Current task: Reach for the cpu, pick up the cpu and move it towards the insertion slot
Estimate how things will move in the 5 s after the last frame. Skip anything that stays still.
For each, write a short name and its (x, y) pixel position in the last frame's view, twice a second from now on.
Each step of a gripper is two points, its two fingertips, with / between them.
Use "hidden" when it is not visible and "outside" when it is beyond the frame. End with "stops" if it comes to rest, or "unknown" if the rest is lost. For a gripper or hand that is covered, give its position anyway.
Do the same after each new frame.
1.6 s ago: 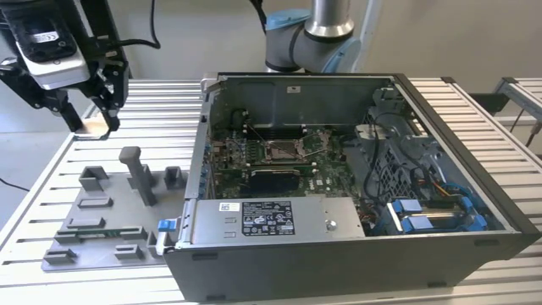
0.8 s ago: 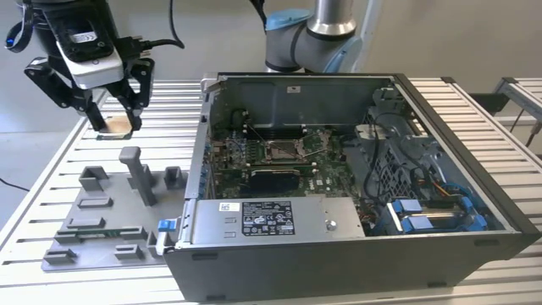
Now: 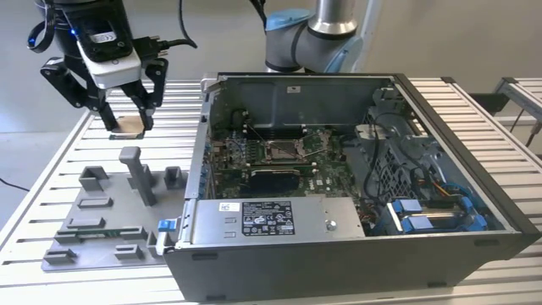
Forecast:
square silver CPU: (129, 127) (139, 127) (150, 127) (160, 126) (175, 126) (190, 126) (205, 125) (218, 125) (232, 125) (245, 125) (259, 124)
black two-finger gripper: (113, 128)/(149, 127) (123, 128)/(159, 127) (133, 127)/(169, 127) (143, 127)/(180, 127) (158, 127)/(194, 127) (173, 126)/(209, 126) (187, 126)/(224, 126) (201, 126)/(237, 126) (214, 126)/(250, 126) (227, 126)/(263, 126) (242, 126)/(277, 126)

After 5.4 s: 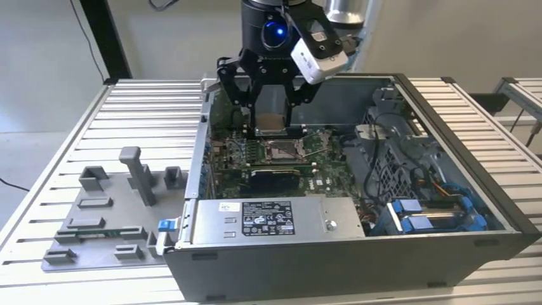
square silver CPU: (270, 124) (281, 123) (292, 123) (299, 123) (300, 122) (301, 122) (301, 121) (300, 119) (299, 114) (297, 111) (297, 110)
black two-finger gripper: (253, 125)/(288, 125) (264, 125)/(298, 125) (275, 125)/(309, 125) (282, 124)/(316, 124) (283, 124)/(317, 124) (284, 124)/(318, 124) (284, 123)/(318, 123) (283, 120)/(316, 120) (282, 116)/(314, 116) (282, 113)/(313, 113) (281, 111)/(313, 111)

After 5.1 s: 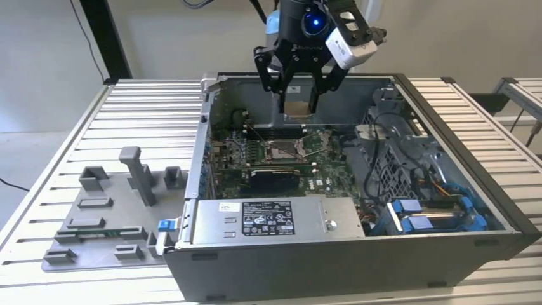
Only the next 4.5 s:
square silver CPU: (296, 109) (296, 106) (294, 101) (293, 96) (292, 92) (291, 88) (291, 86) (291, 84) stops
black two-finger gripper: (281, 111)/(313, 111) (281, 108)/(311, 108) (279, 103)/(309, 103) (278, 98)/(307, 98) (278, 93)/(306, 94) (277, 90)/(305, 90) (277, 87)/(305, 88) (278, 85)/(305, 86) stops

